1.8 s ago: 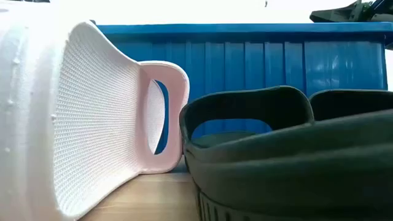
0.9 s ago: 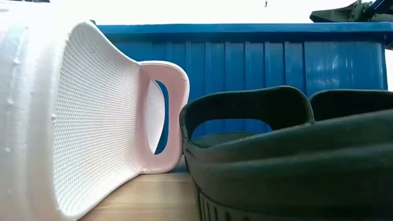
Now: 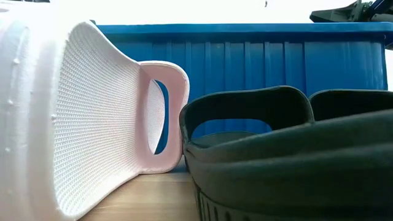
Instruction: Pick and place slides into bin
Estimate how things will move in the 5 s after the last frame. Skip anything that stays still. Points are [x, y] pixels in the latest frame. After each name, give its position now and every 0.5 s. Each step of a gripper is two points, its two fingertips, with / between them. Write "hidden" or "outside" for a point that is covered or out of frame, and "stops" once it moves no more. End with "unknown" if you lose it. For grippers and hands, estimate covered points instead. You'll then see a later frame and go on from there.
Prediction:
left gripper: [95, 22]/[95, 26] [95, 22]/[95, 26] [95, 22]/[95, 26] [96, 22]/[96, 25] [85, 15]/[84, 18] [76, 9]/[74, 12] outside outside outside outside outside
right gripper: [312, 12]/[310, 18] [314, 8]/[312, 13] [315, 4]/[313, 8] [325, 0]/[325, 1] outside outside [312, 0]/[312, 1] [301, 1]/[301, 8] [298, 9]/[298, 17] [300, 15]/[300, 21] [301, 17]/[301, 23]

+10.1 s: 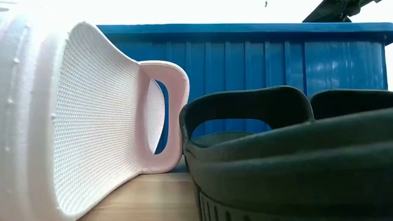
dark slide: hidden [103, 1] [186, 9] [190, 27] [193, 31] hidden hidden hidden hidden hidden hidden
left gripper: outside outside outside [179, 26]/[189, 22] [178, 42]/[192, 36] [150, 55]/[165, 49] [132, 61]/[146, 56] [127, 54]/[140, 50] [121, 47]/[135, 44] [117, 39]/[130, 37] outside
right gripper: [302, 22]/[303, 28] [300, 19]/[301, 24] [296, 8]/[296, 13] [294, 4]/[295, 10] [294, 4]/[294, 10] [289, 10]/[290, 16] [286, 14]/[287, 19] stops

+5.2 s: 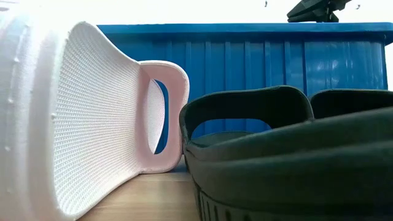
left gripper: outside outside outside outside outside outside outside [163, 57]/[174, 53] [158, 68]/[170, 64] [160, 63]/[172, 58] [167, 42]/[174, 38]
right gripper: [287, 15]/[288, 20] [289, 18]/[290, 23] [289, 20]/[290, 25] [289, 20]/[290, 25] [289, 20]/[290, 25] [289, 19]/[290, 24] [289, 20]/[290, 25] [289, 20]/[290, 25] stops

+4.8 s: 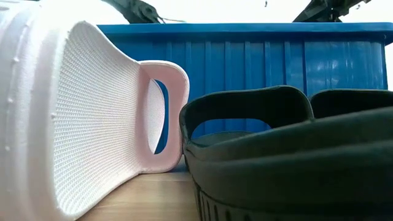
left gripper: [163, 55]/[175, 50] [174, 22]/[174, 20] outside outside outside outside outside outside outside outside outside

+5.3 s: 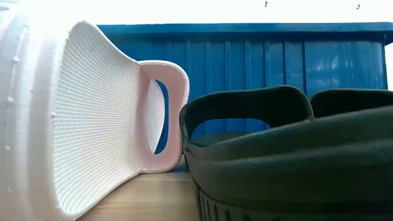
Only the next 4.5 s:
pink slide: [92, 114] [82, 112] [74, 117] stops
left gripper: outside outside [37, 52]/[49, 49] outside outside outside [183, 50]/[191, 49] [201, 64]/[208, 62] [194, 70]/[205, 67] [193, 66]/[208, 62]

